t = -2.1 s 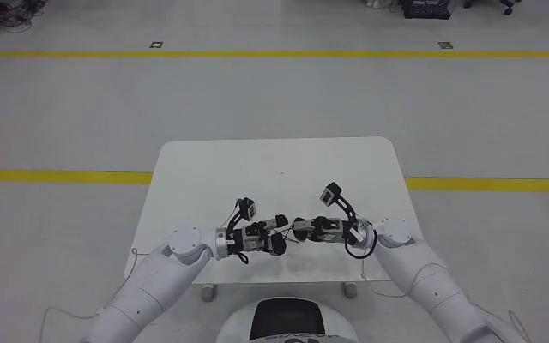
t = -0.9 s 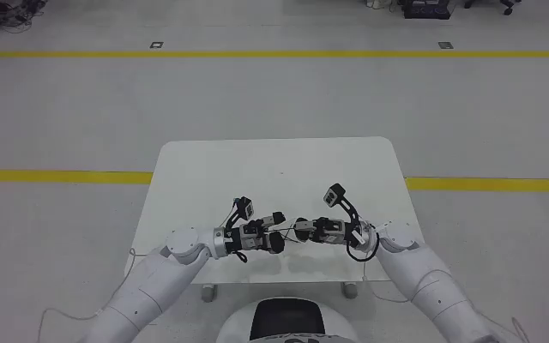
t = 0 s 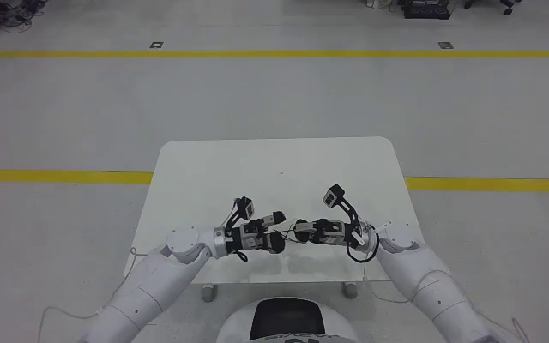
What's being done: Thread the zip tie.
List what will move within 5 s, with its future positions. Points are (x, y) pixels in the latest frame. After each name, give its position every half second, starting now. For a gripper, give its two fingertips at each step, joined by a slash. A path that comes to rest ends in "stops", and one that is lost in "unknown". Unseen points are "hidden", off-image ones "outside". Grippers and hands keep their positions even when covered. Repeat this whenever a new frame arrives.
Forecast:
robot's left gripper: (283, 243)/(281, 215) (284, 244)/(283, 216) (286, 242)/(285, 218) (288, 238)/(288, 222) (289, 234)/(289, 226) (289, 233)/(289, 226) (289, 231)/(289, 230) stops

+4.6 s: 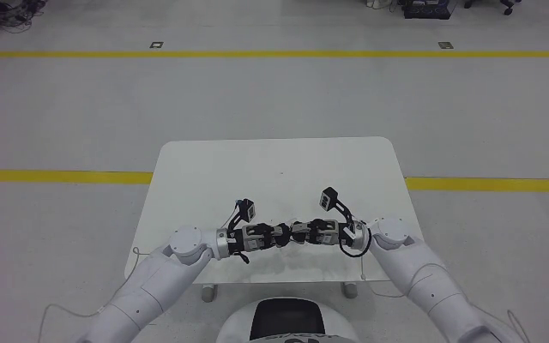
black zip tie: (280, 232) (278, 233) (277, 234) (267, 228) (259, 224) stops
robot's left gripper: (290, 232)/(290, 231) (289, 232)/(289, 232) (285, 234)/(286, 234) (278, 227)/(278, 226) (265, 223)/(265, 222) stops
robot's right gripper: (290, 229)/(290, 229) (291, 228)/(290, 229) (306, 211)/(298, 238) (306, 211)/(299, 238) (306, 211)/(299, 238) (306, 211)/(299, 238) (287, 229)/(300, 246) (291, 221)/(307, 238) (290, 223)/(320, 228) (291, 230)/(323, 224) (288, 239)/(320, 220)

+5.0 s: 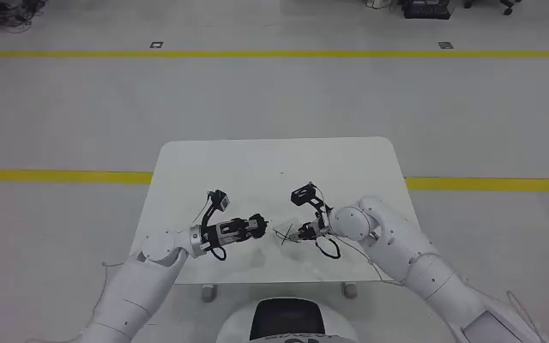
robot's right gripper: (288, 239)/(320, 220) (289, 243)/(316, 214) (283, 244)/(306, 212) (284, 252)/(303, 216) (282, 252)/(299, 218) (285, 244)/(293, 227) (287, 245)/(292, 234) (287, 242)/(290, 237) (288, 248)/(291, 242) (288, 248)/(291, 243) (286, 244)/(287, 242)

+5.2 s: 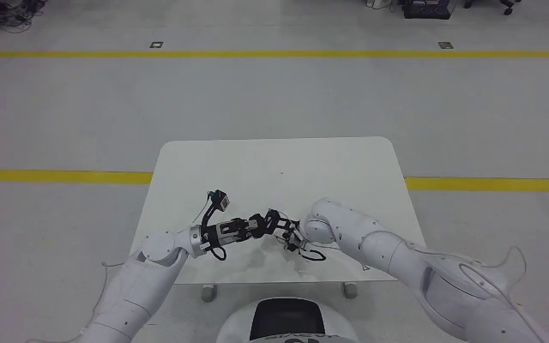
black zip tie: (287, 242) (287, 241) (288, 241) (288, 238) (287, 233) (287, 229) (285, 227) (284, 223) (285, 220) (289, 216) (291, 214)
robot's right gripper: (285, 245)/(287, 241) (283, 248)/(287, 240) (286, 243)/(287, 242) (285, 240)/(285, 239) (285, 233)/(286, 233) (285, 231)/(286, 231) (281, 228)/(281, 228) (281, 224)/(282, 224) (282, 221)/(282, 220) (285, 213)/(286, 213) (288, 214)/(288, 213)

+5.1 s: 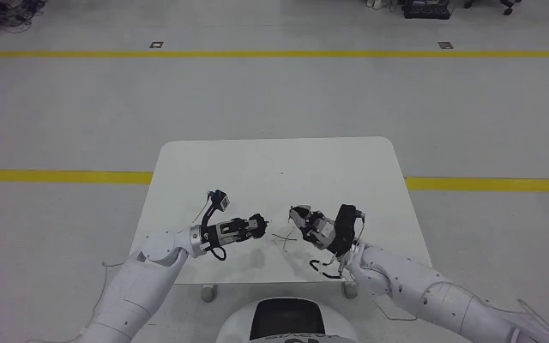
black zip tie: (291, 214) (294, 213) (291, 211) (282, 210) (276, 212) stops
robot's right gripper: (289, 210)/(289, 210) (292, 210)/(292, 209) (291, 207)/(291, 206) (282, 204)/(283, 204) (280, 205)/(280, 204) (276, 208)/(276, 207) stops

